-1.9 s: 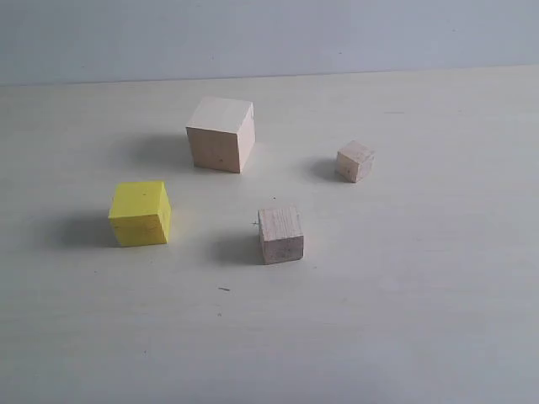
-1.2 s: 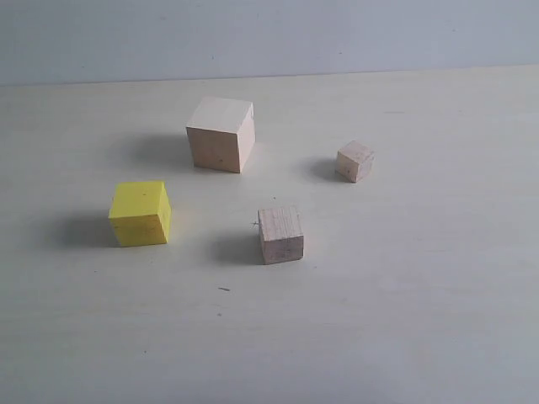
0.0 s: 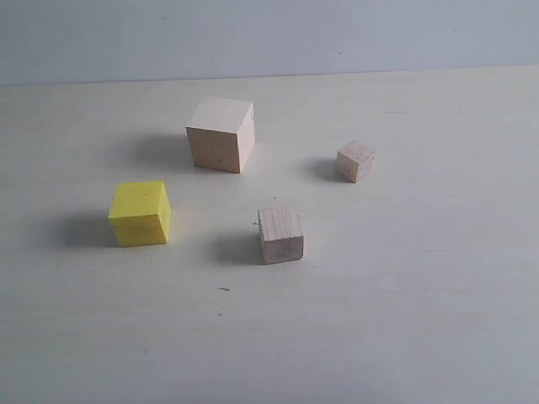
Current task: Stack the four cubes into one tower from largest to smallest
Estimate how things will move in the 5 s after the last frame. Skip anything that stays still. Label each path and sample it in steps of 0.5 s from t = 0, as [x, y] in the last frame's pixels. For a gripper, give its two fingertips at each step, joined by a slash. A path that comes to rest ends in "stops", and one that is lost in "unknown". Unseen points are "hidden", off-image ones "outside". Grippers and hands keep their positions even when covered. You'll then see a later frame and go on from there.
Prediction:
robot's right gripper: outside outside outside outside [396, 40]/[397, 40] outside outside outside outside outside outside

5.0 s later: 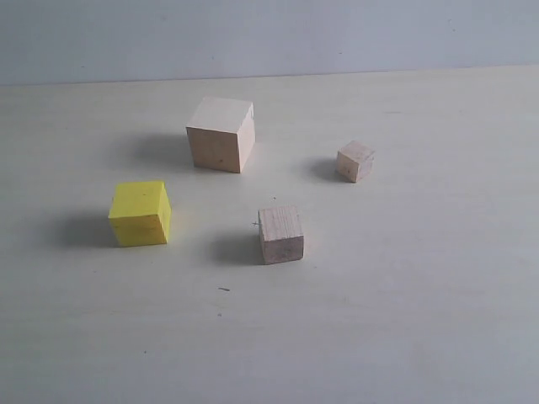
large wooden cube: [221, 135] [221, 135] [221, 135] [221, 135] [221, 135] [229, 138] [233, 140] [234, 140] [234, 140] [232, 150] [230, 160]
robot's left gripper: outside [55, 48]/[56, 48] [109, 45]/[109, 45] [165, 86]/[165, 86] [187, 101]/[187, 101] [208, 95]/[209, 95] [211, 123]/[212, 123] [216, 54]/[216, 54] [244, 90]/[244, 90] [232, 110]/[233, 110] [230, 122]/[231, 122]
robot's right gripper: outside [350, 28]/[351, 28] [351, 33]/[351, 33] [355, 46]/[355, 46] [355, 46]/[355, 46] [355, 46]/[355, 46] [355, 46]/[355, 46] [357, 51]/[357, 51] stops

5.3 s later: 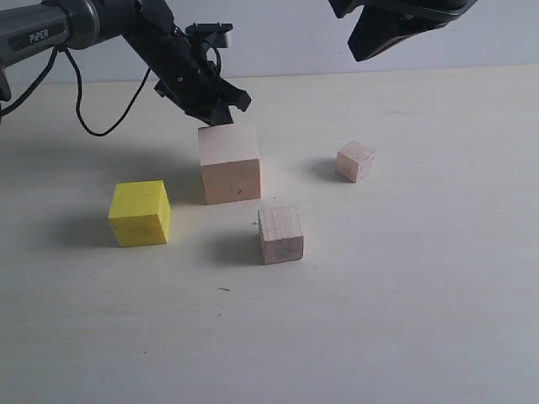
yellow cube: [140, 213] [140, 213] [140, 213] [140, 213] [140, 213] [140, 213] [140, 213] [140, 213] [142, 210] [130, 181] [130, 100]
robot's left gripper: [221, 127]/[221, 127] [227, 129]/[227, 129] [236, 132]/[236, 132] [180, 46]/[180, 46] [121, 154]/[122, 154] [87, 175]/[136, 172] [101, 211]/[162, 203] [113, 216]/[171, 208] [120, 226]/[169, 219] [110, 210]/[161, 207] [90, 98]/[151, 81]
robot's right gripper: [357, 52]/[357, 52] [357, 52]/[357, 52] [357, 53]/[357, 52] [357, 51]/[358, 51] [364, 27]/[364, 27] [360, 26]/[360, 26] [359, 27]/[360, 27] stops

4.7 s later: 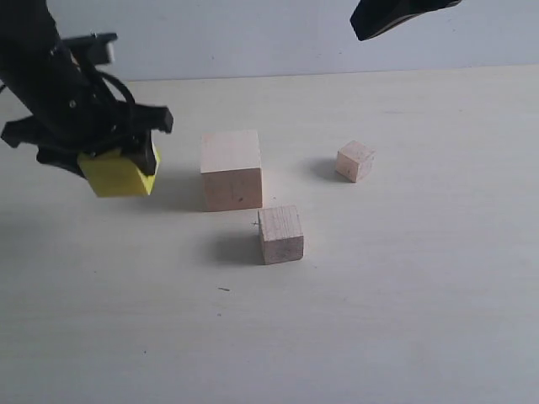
yellow cube: [120, 163] [144, 78] [209, 111] [221, 122] [222, 128] [221, 132] [224, 133] [225, 133] [217, 133] stops
robot's left gripper: [92, 178]/[148, 173] [119, 93]/[176, 71] [186, 122]/[239, 109] [199, 131]/[249, 120] [195, 143]/[244, 134] [194, 145]/[243, 136] [196, 149]/[254, 137] [197, 143]/[255, 130] [159, 97]/[220, 89] [174, 88]/[209, 84] [145, 107]/[146, 107]
robot's right gripper: [360, 31]/[360, 31] [358, 31]/[358, 31] [360, 37]/[360, 37] [360, 38]/[360, 38] [360, 38]/[360, 38] [360, 38]/[360, 38] [360, 38]/[360, 38] [361, 42]/[362, 42] stops

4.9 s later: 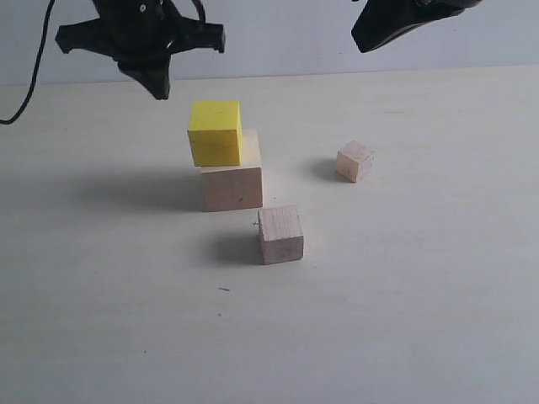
robot's left gripper: [157, 91]/[158, 91] [163, 143]/[164, 143] [176, 141]/[177, 141] [187, 139]/[188, 139] [189, 135]/[189, 134] [127, 89]/[127, 88] [57, 65]/[58, 65] [46, 54]/[47, 54] [46, 54]/[47, 54] [44, 59]/[45, 58] [37, 54]/[38, 54]
robot's right gripper: [362, 43]/[362, 43] [362, 43]/[362, 43] [362, 43]/[362, 43] [362, 43]/[362, 43] [361, 44]/[362, 44] [392, 96]/[392, 96] [363, 193]/[364, 193] [295, 194]/[305, 193] [245, 220]/[300, 211] [234, 211]/[288, 207] [258, 211]/[312, 205]

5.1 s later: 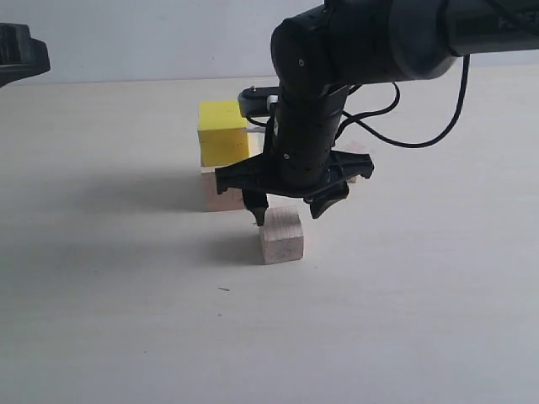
medium wooden cube: [280, 235] [280, 235] [275, 235] [298, 227] [318, 106] [270, 61] [235, 73] [233, 90] [224, 88] stops
robot's right gripper: [258, 218]/[312, 212] [252, 226]/[305, 220] [246, 235]/[296, 231] [272, 244]/[316, 235] [300, 105]/[351, 99] [239, 51]/[291, 55] [208, 69]/[258, 74] [208, 83]/[256, 87] [199, 84]/[246, 89] stops

